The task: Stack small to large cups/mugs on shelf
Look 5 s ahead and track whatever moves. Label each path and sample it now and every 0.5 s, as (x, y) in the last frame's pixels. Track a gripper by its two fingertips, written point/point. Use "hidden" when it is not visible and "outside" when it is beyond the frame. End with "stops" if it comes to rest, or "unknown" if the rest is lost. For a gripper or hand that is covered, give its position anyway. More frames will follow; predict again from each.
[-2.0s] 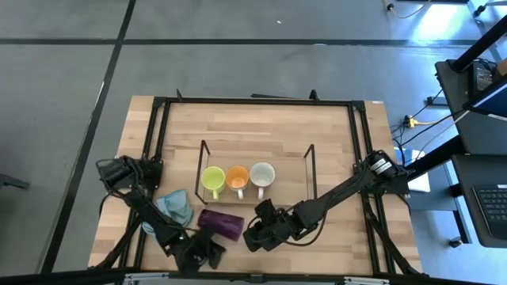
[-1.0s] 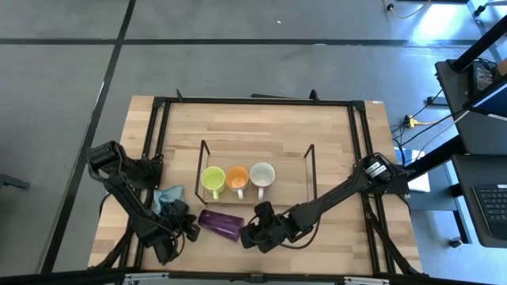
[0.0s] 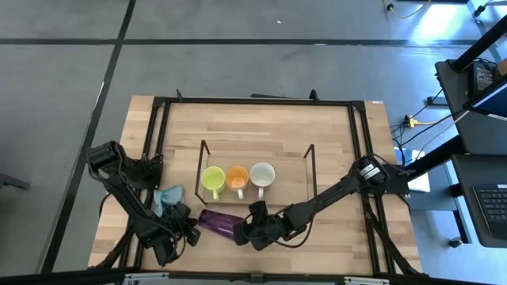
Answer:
purple plastic cup: (221, 226) (223, 226) (223, 226) (234, 223) (258, 221) (281, 219) (293, 216) (315, 233) (321, 247) (323, 255) (323, 257)
robot's right gripper: (235, 230)/(242, 228) (232, 230)/(238, 229) (235, 231)/(236, 231) (238, 235)/(239, 235) (266, 243)/(267, 242) (292, 236)/(293, 236) (298, 229)/(299, 228) (308, 246)/(309, 245) (311, 260)/(312, 259) (315, 266)/(316, 266) (314, 269)/(315, 269)

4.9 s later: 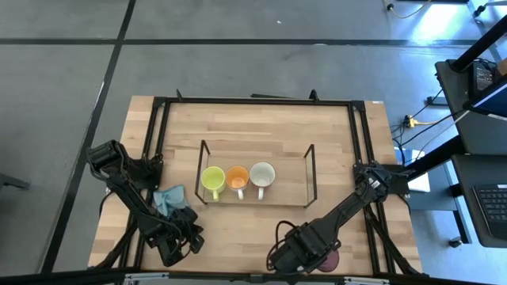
robot's right gripper: (315, 269)/(316, 268) (314, 269)/(315, 269) (314, 268)/(314, 268) (312, 271)/(313, 270) (311, 272)/(314, 270) (311, 270)/(311, 270) (312, 268)/(313, 267) (309, 268)/(311, 267) (306, 267)/(313, 263) (303, 258)/(309, 254) (326, 268)/(330, 265)

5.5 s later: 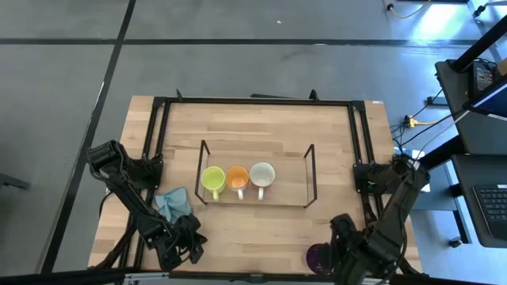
purple plastic cup: (320, 258) (320, 258) (320, 258) (320, 258) (320, 258) (320, 258) (316, 252) (305, 232) (297, 202) (293, 184) (289, 178)
robot's right gripper: (338, 250)/(344, 248) (336, 247)/(342, 245) (331, 252)/(336, 250) (327, 254)/(332, 251) (326, 255)/(331, 252) (328, 254)/(331, 252) (326, 249)/(326, 248) (313, 234)/(313, 233) (306, 194)/(306, 194) (299, 169)/(299, 169) (295, 168)/(295, 168)

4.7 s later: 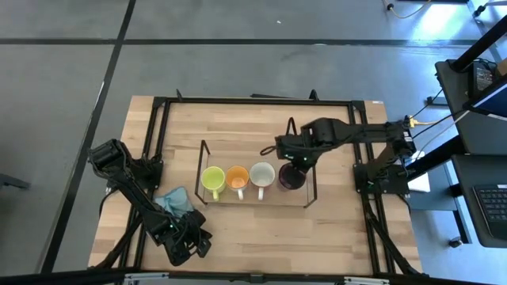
robot's left gripper: (212, 235)/(212, 236) (211, 235)/(212, 236) (211, 235)/(212, 236) (211, 235)/(212, 236) (214, 235)/(214, 236) (190, 240)/(190, 241) (141, 226)/(139, 228) (171, 173)/(169, 175) (169, 158)/(168, 160) (172, 165)/(171, 166) (184, 165)/(183, 166)
robot's right gripper: (298, 168)/(298, 168) (294, 168)/(294, 167) (295, 170)/(297, 168) (295, 173)/(298, 169) (287, 165)/(289, 160) (288, 168)/(288, 164) (274, 228)/(271, 219) (293, 175)/(289, 169) (317, 173)/(313, 167) (328, 168)/(324, 163) (323, 169)/(320, 164)

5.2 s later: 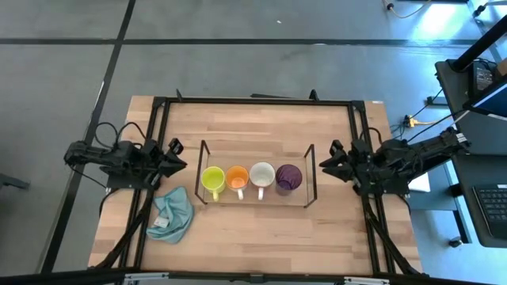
robot's right gripper: (323, 169)/(320, 165) (322, 171)/(320, 165) (335, 169)/(332, 164) (328, 174)/(326, 169) (322, 182)/(320, 177) stops

